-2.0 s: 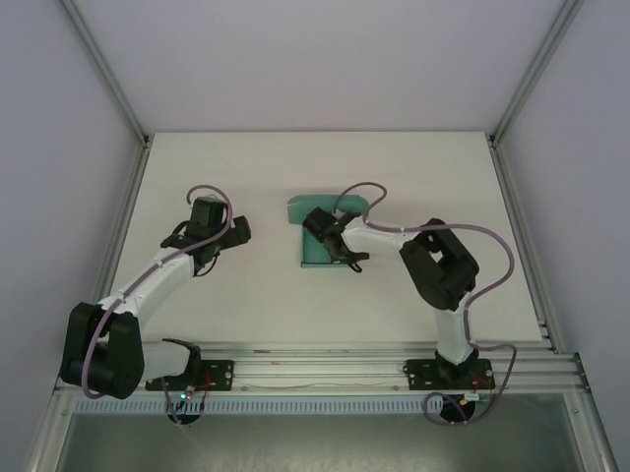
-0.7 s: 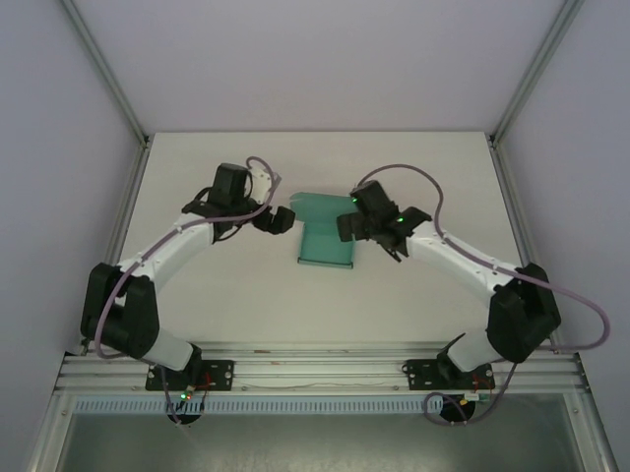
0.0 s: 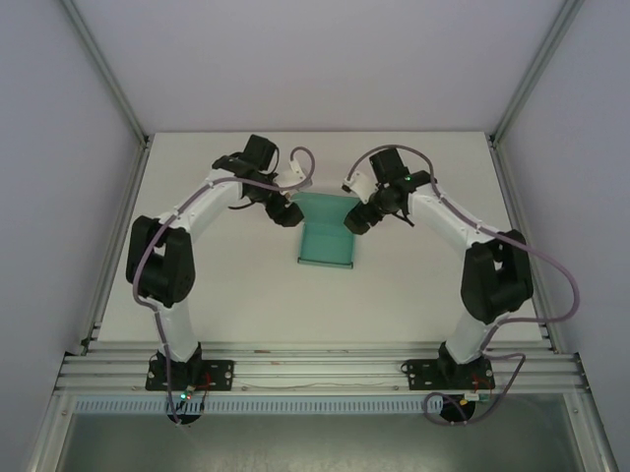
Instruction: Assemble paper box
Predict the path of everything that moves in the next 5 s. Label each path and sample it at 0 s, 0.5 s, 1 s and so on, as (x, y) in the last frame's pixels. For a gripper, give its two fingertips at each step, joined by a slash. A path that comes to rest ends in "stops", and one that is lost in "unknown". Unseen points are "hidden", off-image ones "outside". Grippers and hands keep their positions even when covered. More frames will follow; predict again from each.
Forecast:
robot's left gripper: (294, 196)/(304, 217) (300, 205)/(303, 214) (302, 204)/(307, 215) (268, 195)/(292, 220) (240, 224)/(273, 227) (241, 225)/(274, 226) (241, 225)/(273, 226) (237, 223)/(270, 224) (238, 224)/(271, 225) (252, 209)/(284, 214) (262, 225)/(292, 229)
robot's right gripper: (347, 223)/(357, 200) (354, 221)/(358, 213) (354, 221)/(360, 210) (371, 211)/(400, 199) (349, 247)/(366, 246) (347, 250)/(356, 249) (353, 250)/(354, 250) (354, 247)/(355, 246) (350, 252)/(355, 250) (342, 239)/(361, 235) (347, 247)/(358, 245)

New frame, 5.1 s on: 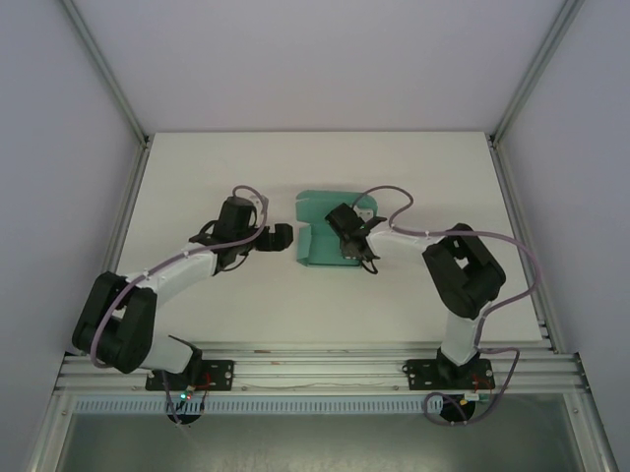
teal paper box: (333, 228) (333, 225) (331, 227) (331, 227) (326, 226) (322, 225) (324, 227) (329, 222) (336, 214) (336, 216) (337, 225)
robot's left gripper: (263, 228)/(292, 232) (284, 237)/(302, 238) (303, 237)/(314, 238) (308, 241)/(317, 243) (300, 237)/(302, 237) (298, 237)/(299, 237) (300, 240)/(301, 240) (303, 233)/(304, 233) (305, 224)/(307, 225) (306, 226)/(308, 226) (308, 235)/(310, 235)
robot's right gripper: (350, 247)/(355, 247) (351, 245)/(352, 245) (349, 246)/(350, 245) (349, 246)/(350, 246) (345, 245)/(346, 245) (343, 244)/(344, 244) (344, 243)/(345, 243) (345, 239)/(346, 239) (350, 229)/(351, 229) (340, 225)/(363, 223) (350, 230)/(384, 227)

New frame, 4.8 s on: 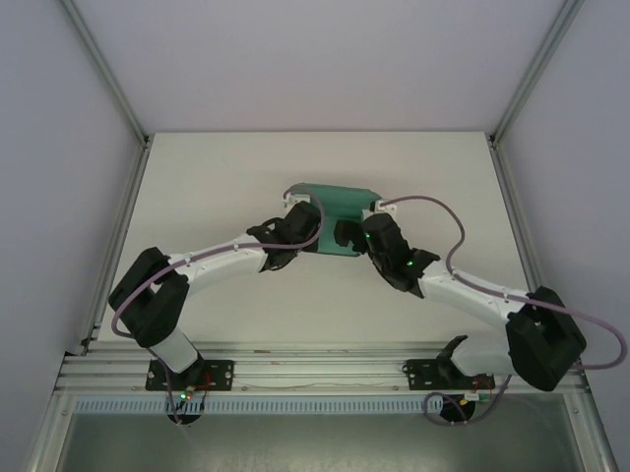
teal paper box: (336, 218) (339, 235) (341, 241) (342, 242) (340, 243) (329, 247) (325, 252) (323, 255) (324, 251) (327, 244) (321, 252)
robot's left gripper: (309, 228)/(310, 228) (313, 242)/(315, 243) (323, 250)/(325, 251) (323, 247)/(324, 248) (322, 248)/(324, 248) (309, 234)/(334, 244) (276, 239)/(306, 246) (295, 261)/(304, 263) (303, 259)/(305, 260) (309, 252)/(310, 252) (290, 250)/(312, 259)
robot's right gripper: (336, 227)/(370, 223) (364, 234)/(393, 225) (362, 240)/(369, 233) (360, 237)/(361, 236) (358, 236)/(359, 235) (350, 245)/(350, 245) (345, 248)/(345, 247) (343, 248)/(343, 248) (343, 246)/(343, 245) (347, 238)/(347, 238) (343, 244)/(343, 243)

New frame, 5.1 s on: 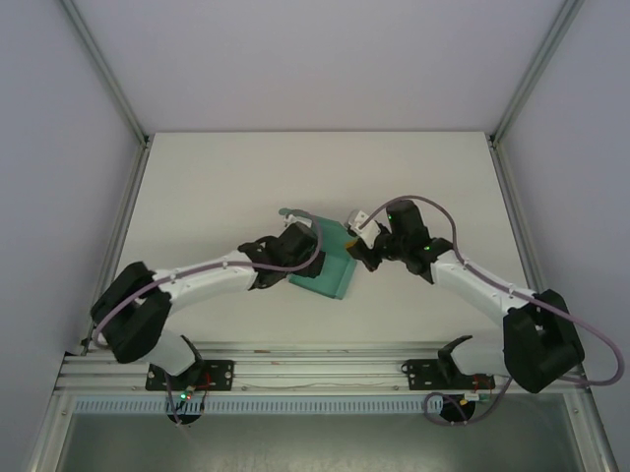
teal paper box: (320, 254) (309, 250) (310, 250) (310, 251) (311, 250) (310, 240) (312, 221) (318, 215) (319, 216) (320, 222) (320, 225)
robot's left gripper: (288, 246)/(319, 257) (259, 243)/(293, 250) (242, 218)/(276, 228) (269, 201)/(287, 229) (284, 213)/(288, 225) (285, 220)/(285, 220) (288, 192)/(289, 192) (297, 193)/(297, 194) (300, 191)/(300, 191) (302, 200)/(302, 200) (303, 208)/(304, 208)
robot's right gripper: (342, 245)/(342, 244) (334, 239)/(335, 229) (339, 239)/(342, 210) (344, 241)/(349, 215) (339, 237)/(342, 222) (339, 228)/(339, 227) (337, 192)/(337, 191) (336, 194)/(336, 194) (336, 194)/(336, 194) (338, 200)/(338, 200) (339, 209)/(339, 209)

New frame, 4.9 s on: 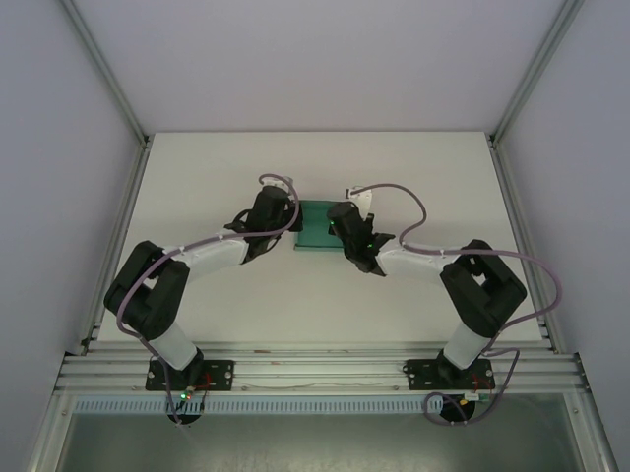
teal paper box: (320, 225) (320, 223) (318, 234) (310, 243) (306, 244) (303, 243) (302, 243) (308, 241) stops
robot's left gripper: (303, 208)/(303, 208) (306, 209)/(307, 209) (302, 226)/(306, 226) (286, 237)/(313, 239) (259, 223)/(291, 217) (275, 233)/(295, 227) (279, 241)/(296, 236) (282, 242)/(295, 238) (291, 238)/(297, 236) (288, 239)/(291, 237) (288, 239)/(291, 237)
robot's right gripper: (339, 209)/(339, 209) (341, 212)/(341, 212) (339, 222)/(339, 222) (330, 232)/(330, 232) (329, 234)/(329, 234) (323, 240)/(323, 240) (319, 262)/(331, 255) (324, 273)/(352, 257) (342, 241)/(375, 236) (326, 234)/(353, 235) (314, 232)/(329, 236)

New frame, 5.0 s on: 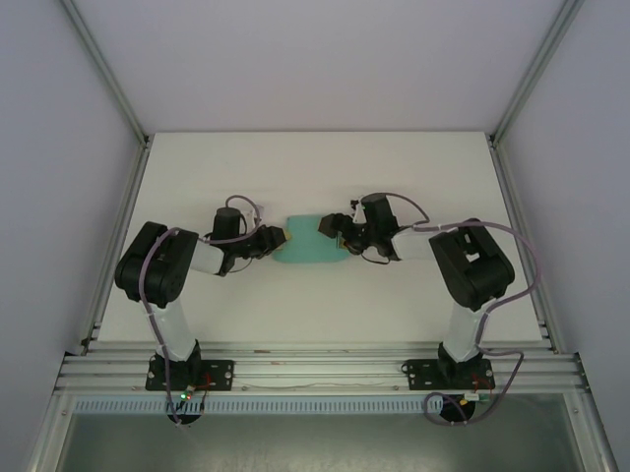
teal paper box: (312, 239) (309, 235) (319, 236) (328, 237) (338, 238) (338, 236) (338, 234) (334, 240) (327, 251) stops
robot's left gripper: (288, 239)/(291, 237) (286, 238)/(291, 235) (285, 211)/(307, 214) (314, 220)/(330, 256) (311, 223)/(317, 262) (318, 223)/(322, 257) (321, 227)/(323, 245) (317, 231)/(320, 246) (307, 251)/(308, 266) (315, 246)/(315, 260) (315, 247)/(315, 261)
robot's right gripper: (314, 232)/(329, 236) (315, 229)/(323, 232) (323, 221)/(331, 226) (339, 223)/(344, 233) (344, 225)/(351, 238) (345, 224)/(351, 236) (345, 222)/(351, 236) (357, 204)/(374, 229) (378, 183)/(406, 184) (355, 228)/(372, 212) (350, 237)/(357, 227)

